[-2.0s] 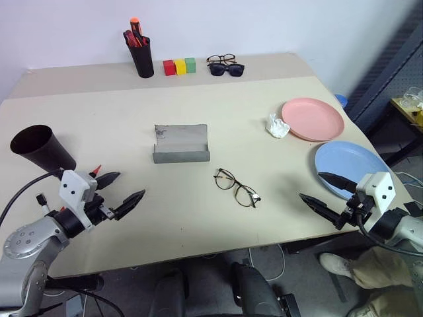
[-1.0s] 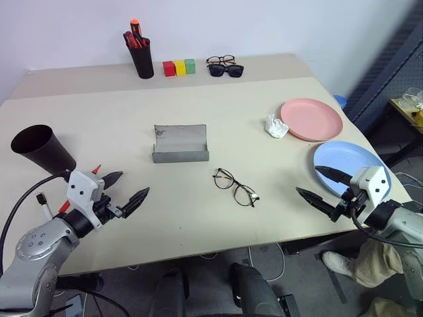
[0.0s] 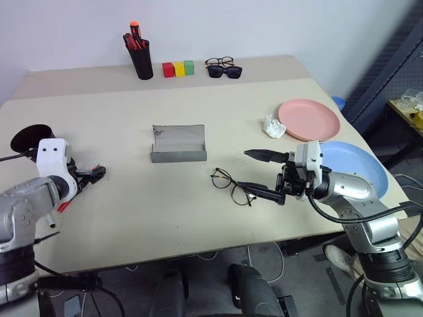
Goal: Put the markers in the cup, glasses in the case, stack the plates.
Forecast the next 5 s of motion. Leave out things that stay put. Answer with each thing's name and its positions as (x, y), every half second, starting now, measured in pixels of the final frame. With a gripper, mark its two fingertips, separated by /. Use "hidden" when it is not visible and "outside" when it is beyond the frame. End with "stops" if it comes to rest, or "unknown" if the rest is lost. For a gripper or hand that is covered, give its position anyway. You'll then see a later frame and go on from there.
red marker: (79, 188) (72, 161) (64, 127) (41, 100) (16, 81) (18, 81) (19, 100) (22, 133) (26, 141) (19, 143) (17, 145)
black cup: (43, 150) (44, 149) (45, 149) (44, 147) (50, 142) (42, 145) (38, 147) (38, 147) (37, 149) (32, 151) (30, 154)
left gripper: (73, 159)/(104, 168) (65, 134)/(89, 140) (60, 106)/(73, 108) (34, 83)/(39, 83) (5, 61)/(11, 61) (10, 63)/(15, 63) (11, 87)/(17, 87) (0, 99)/(32, 92) (0, 89)/(34, 80) (84, 133)/(114, 138) (43, 177)/(72, 179)
right gripper: (243, 152)/(233, 182) (243, 145)/(233, 173) (243, 137)/(231, 165) (241, 127)/(229, 155) (239, 124)/(227, 151) (243, 131)/(229, 157) (244, 133)/(232, 159) (244, 134)/(232, 161) (245, 133)/(233, 159) (241, 136)/(230, 162) (222, 148)/(216, 178)

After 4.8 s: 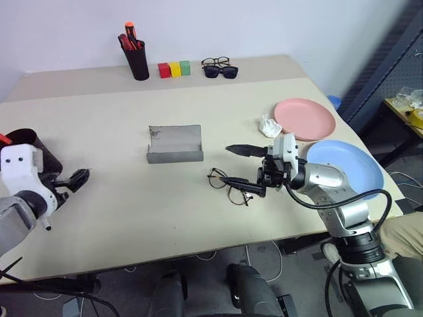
red marker: (17, 145) (17, 145) (13, 149) (13, 147) hidden hidden hidden hidden (28, 137) (17, 145) (22, 139)
white marker with black cap: (42, 213) (42, 213) (41, 219) (71, 214) hidden hidden hidden hidden hidden hidden hidden
black cup: (30, 154) (30, 154) (26, 156) (27, 155) (29, 153) (32, 151) (35, 149) (37, 148) (39, 147) (30, 154) (34, 149)
blue plate: (346, 170) (346, 170) (343, 169) (344, 170) (347, 171) (351, 172) (352, 173) (354, 174) (356, 175) (345, 170) (354, 174)
crumpled white tissue: (270, 127) (270, 127) (268, 126) (269, 126) (272, 126) (276, 126) (277, 127) (278, 127) (280, 128) (270, 126) (278, 127)
left gripper: (58, 168)/(89, 170) (20, 191)/(46, 192) (26, 198)/(43, 199) (69, 194)/(75, 191) (20, 124)/(22, 122) (0, 107)/(0, 105) (0, 111)/(0, 108) (8, 106)/(27, 102) (71, 96)/(112, 92) (153, 127)/(167, 146) (174, 149)/(178, 166)
right gripper: (225, 148)/(218, 178) (218, 148)/(213, 178) (223, 148)/(217, 178) (226, 147)/(219, 176) (226, 141)/(217, 169) (226, 138)/(217, 165) (227, 139)/(218, 165) (230, 140)/(220, 166) (240, 145)/(229, 170) (284, 170)/(266, 191) (295, 176)/(274, 195)

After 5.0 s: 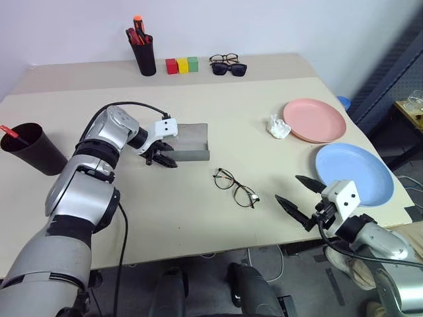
grey glasses case: (182, 143) (184, 146) (185, 154) (185, 166) (186, 175) (188, 182) (191, 182) (191, 183) (192, 183) (183, 184) (175, 186)
round thin-framed glasses: (236, 187) (236, 187) (236, 187) (236, 187) (236, 187) (237, 186) (239, 186) (239, 186) (239, 186) (233, 186) (227, 174)
left gripper: (174, 149)/(178, 166) (177, 156)/(180, 164) (177, 163)/(178, 167) (176, 174)/(177, 178) (177, 184)/(178, 188) (178, 194)/(180, 198) (179, 188)/(181, 197) (174, 180)/(177, 196) (169, 175)/(172, 198) (162, 177)/(165, 203) (156, 176)/(160, 201)
right gripper: (295, 176)/(274, 195) (293, 168)/(272, 187) (292, 164)/(271, 184) (291, 163)/(270, 183) (290, 165)/(270, 184) (290, 167)/(270, 187) (275, 170)/(259, 189) (257, 173)/(245, 191) (241, 177)/(233, 194) (234, 181)/(229, 192) (228, 172)/(227, 176)

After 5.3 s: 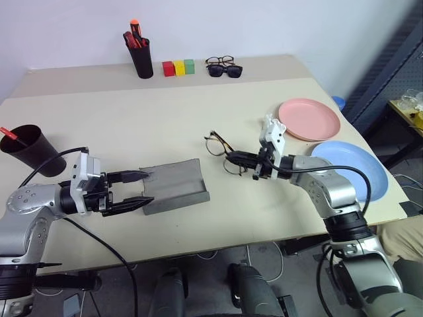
grey glasses case: (174, 187) (174, 187) (175, 187) (175, 187) (176, 190) (180, 199) (183, 208) (184, 211) stops
round thin-framed glasses: (225, 154) (200, 158) (181, 171) (169, 189) (169, 189) hidden hidden hidden hidden hidden hidden
left gripper: (150, 174)/(155, 198) (135, 175)/(142, 197) (123, 171)/(131, 192) (133, 146)/(140, 159) (154, 147)/(156, 151) (163, 168)/(165, 172) (172, 190)/(173, 194) (183, 185)/(186, 192) (199, 167)/(204, 183) (215, 150)/(221, 175) (219, 140)/(228, 169)
right gripper: (227, 154)/(225, 158) (202, 159)/(201, 163) (185, 171)/(184, 178) (216, 174)/(209, 202) (258, 183)/(244, 211) (271, 189)/(256, 215) (284, 195)/(267, 220) (297, 193)/(279, 214) (309, 188)/(295, 202) (322, 183)/(310, 190) (326, 170)/(321, 171)

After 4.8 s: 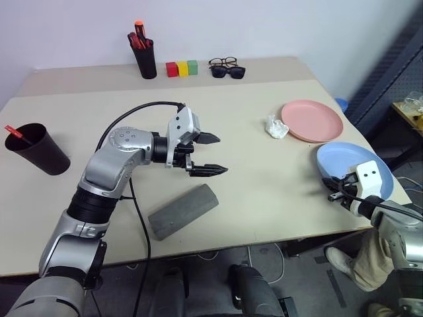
red marker: (26, 139) (22, 142) (20, 143) (18, 144) (12, 148) stops
black cup: (37, 149) (34, 151) (32, 152) (31, 153) (26, 156) stops
blue plate: (355, 172) (350, 158) (325, 130) (311, 118) (305, 115) stops
crumpled white tissue: (278, 127) (274, 127) (273, 126) (271, 126) (268, 124) (268, 124) (267, 125) (267, 125) (268, 125) (268, 120) (304, 96)
left gripper: (221, 140)/(229, 169) (217, 139)/(226, 168) (204, 140)/(218, 165) (193, 141)/(210, 165) (184, 145)/(202, 167) (174, 142)/(194, 163) (174, 141)/(196, 161) (178, 141)/(200, 161) (172, 141)/(194, 161) (175, 142)/(196, 162) (181, 144)/(202, 164)
right gripper: (327, 178)/(322, 178) (326, 158)/(321, 159) (304, 135)/(299, 138) (292, 120)/(280, 124) (279, 119)/(262, 130) (276, 123)/(265, 134) (278, 126)/(272, 131) (279, 124)/(262, 137) (278, 127)/(264, 138) (278, 124)/(272, 130) (310, 102)/(306, 106)

